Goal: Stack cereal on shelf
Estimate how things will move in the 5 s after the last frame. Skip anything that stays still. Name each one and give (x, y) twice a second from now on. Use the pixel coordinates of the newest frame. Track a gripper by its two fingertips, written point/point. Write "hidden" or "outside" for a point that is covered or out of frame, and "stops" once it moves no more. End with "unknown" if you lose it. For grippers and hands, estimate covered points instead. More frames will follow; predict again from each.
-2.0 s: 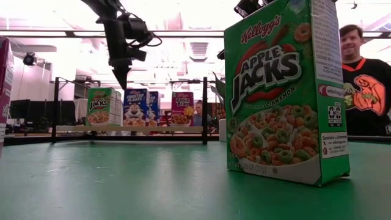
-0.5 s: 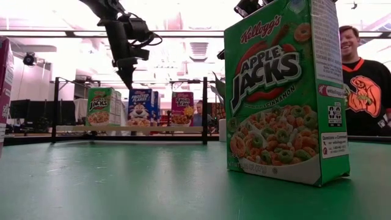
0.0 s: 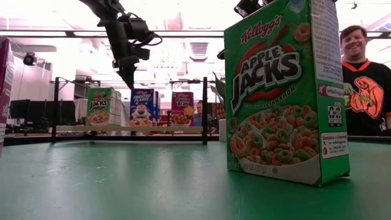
robot's left gripper: (133, 90)/(133, 90) (135, 90)/(135, 90) (134, 90)/(134, 90) (141, 70)/(141, 70) (155, 23)/(155, 23) (152, 19)/(152, 19) (152, 19)/(152, 19) (152, 19)/(152, 19) (152, 19)/(152, 19) (153, 16)/(153, 16) (154, 8)/(154, 8)
robot's right gripper: (216, 57)/(215, 56) (216, 56)/(214, 56) (216, 56)/(214, 56) (215, 52)/(214, 54) (225, 48)/(225, 52) (262, 65)/(260, 70) (280, 78)/(277, 82) (280, 94)/(278, 95) (278, 94)/(277, 95) (272, 85)/(271, 87) (241, 41)/(241, 46)

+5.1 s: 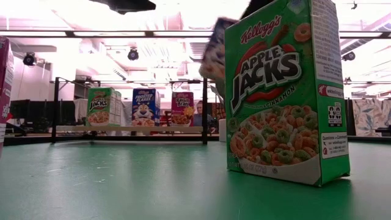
blue Frosted Flakes box: (225, 53) (199, 64) (173, 75) (152, 87) (150, 103) (148, 105) (148, 105) (147, 105) (141, 105) stops
robot's left gripper: (154, 7)/(154, 7) (143, 6)/(143, 6) outside outside (135, 0)/(135, 0) (135, 1)/(135, 1) (138, 6)/(138, 6) stops
robot's right gripper: (232, 30)/(233, 35) (191, 8)/(192, 11) (166, 40)/(167, 41) (157, 72)/(158, 73) (156, 85)/(158, 85) (155, 86)/(158, 86) (165, 78)/(167, 78) (162, 91)/(162, 91) (158, 93)/(158, 93) (151, 90)/(151, 90) (151, 88)/(151, 88)

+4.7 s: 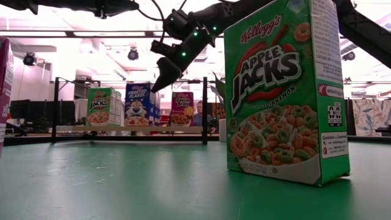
robot's left gripper: (138, 7)/(138, 7) (138, 7)/(138, 7) (138, 7)/(138, 7) (138, 8)/(138, 8) (138, 8)/(138, 8) (138, 8)/(138, 8) (138, 8)/(138, 8) (124, 51)/(124, 51) (122, 81)/(122, 81) (121, 90)/(121, 90) (124, 96)/(124, 96)
robot's right gripper: (152, 90)/(152, 90) (152, 90)/(152, 90) (150, 88)/(150, 88) (145, 71)/(146, 70) (137, 76)/(137, 76) (139, 82)/(139, 82) (139, 81)/(139, 81) (150, 67)/(150, 67) (169, 65)/(169, 65) (184, 63)/(184, 63) (185, 69)/(185, 69)

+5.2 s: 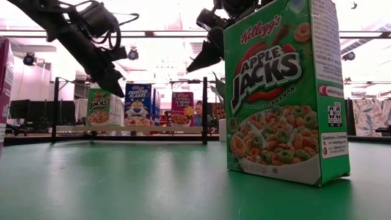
robot's left gripper: (123, 96)/(123, 96) (121, 97)/(121, 97) (128, 94)/(128, 94) (129, 92)/(129, 92) (130, 63)/(130, 63) (107, 23)/(107, 23) outside outside outside outside outside
robot's right gripper: (185, 69)/(185, 69) (182, 67)/(182, 67) (181, 66)/(181, 66) (182, 68)/(182, 68) (179, 71)/(179, 71) (179, 70)/(179, 70) (177, 59)/(177, 59) (174, 50)/(174, 50) stops

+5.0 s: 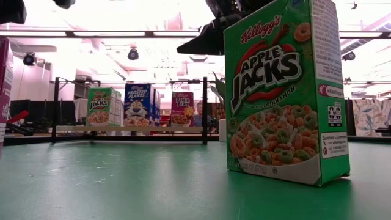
purple Raisin Bran box: (2, 97) (2, 94) (3, 81) (80, 72) (147, 68) (170, 81) (175, 85) (177, 93) (176, 101) (168, 104) (166, 105)
robot's left gripper: outside outside outside (84, 13)/outside (143, 56)/(136, 54) (166, 70)/(162, 70) (168, 77)/(166, 78) (172, 80)/(170, 81) (172, 88)/(171, 89) (174, 87)/(172, 89) (177, 85)/(175, 87)
robot's right gripper: (173, 48)/(173, 48) (173, 48)/(173, 48) (174, 49)/(174, 49) (199, 39)/(199, 39) (220, 32)/(220, 32) (223, 30)/(223, 30) (224, 33)/(224, 33) stops

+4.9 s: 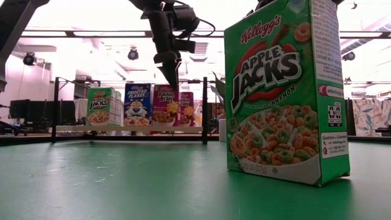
purple Raisin Bran box: (166, 105) (166, 105) (166, 105) (170, 106) (175, 106) (178, 106) stops
robot's left gripper: (177, 86)/(175, 88) (170, 67)/(168, 68) (169, 81)/(169, 81) (173, 86)/(173, 86) (181, 85)/(181, 85) (173, 76)/(173, 76) (171, 87)/(171, 87) (170, 90)/(170, 90) (169, 82)/(169, 82) (164, 87)/(164, 87) (166, 90)/(166, 90)

